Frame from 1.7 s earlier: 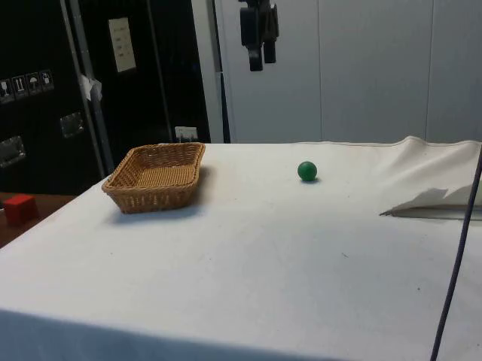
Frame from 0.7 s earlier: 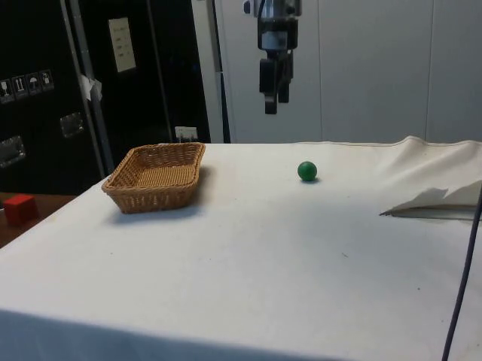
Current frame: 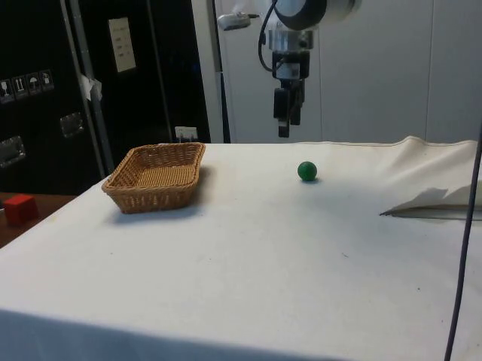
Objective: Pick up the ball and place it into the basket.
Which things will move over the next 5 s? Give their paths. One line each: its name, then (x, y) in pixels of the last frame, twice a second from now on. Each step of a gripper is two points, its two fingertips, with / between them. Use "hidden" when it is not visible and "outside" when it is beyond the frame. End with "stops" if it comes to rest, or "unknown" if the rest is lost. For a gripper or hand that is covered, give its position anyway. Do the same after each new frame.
green ball: (307, 171) (307, 171) (307, 171) (307, 171) (307, 171) (306, 172) (305, 172) (298, 165) (291, 155) (281, 145) (266, 132)
black robot gripper: (284, 136)/(295, 124) (292, 146)/(302, 134) (300, 156)/(309, 143) (301, 165)/(311, 153) (301, 173)/(311, 162) (302, 175)/(310, 165) (301, 175)/(308, 166) (295, 168)/(302, 159) (287, 158)/(294, 150) (277, 147)/(285, 140) (261, 133)/(270, 127)

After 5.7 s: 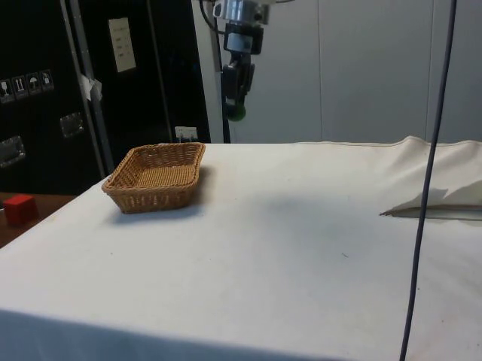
green ball: (236, 111) (213, 98) (191, 92) (174, 105) (161, 128) (149, 151) (147, 167) (148, 181) (148, 185) stops
black robot gripper: (230, 112)/(240, 107) (207, 98)/(217, 93) (184, 93)/(196, 88) (167, 107)/(179, 101) (154, 131)/(166, 123) (142, 155)/(154, 146) (141, 171)/(152, 162) (142, 185)/(153, 175) (141, 188)/(156, 175) (138, 187)/(157, 171) (131, 162)/(152, 148)

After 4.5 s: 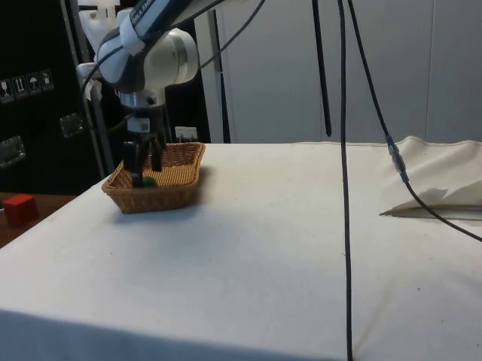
black robot gripper: (138, 187)/(157, 171) (131, 162)/(152, 148) (134, 143)/(155, 129) (149, 130)/(169, 118) (163, 117)/(182, 106) (181, 108)/(198, 98) (199, 98)/(213, 90) (212, 93)/(226, 85) (218, 92)/(234, 84) (222, 92)/(240, 85) (230, 92)/(249, 84)

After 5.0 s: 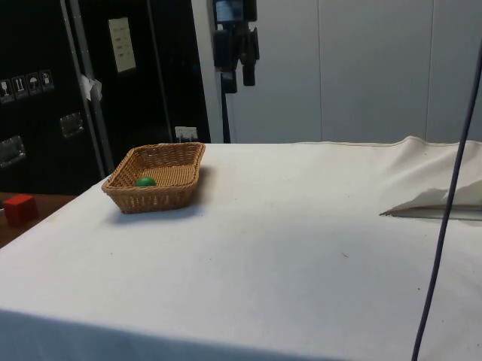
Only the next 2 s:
black robot gripper: (230, 92)/(249, 84) (234, 93)/(253, 84) (239, 95)/(257, 84) (243, 96)/(261, 83) (243, 96)/(261, 83)

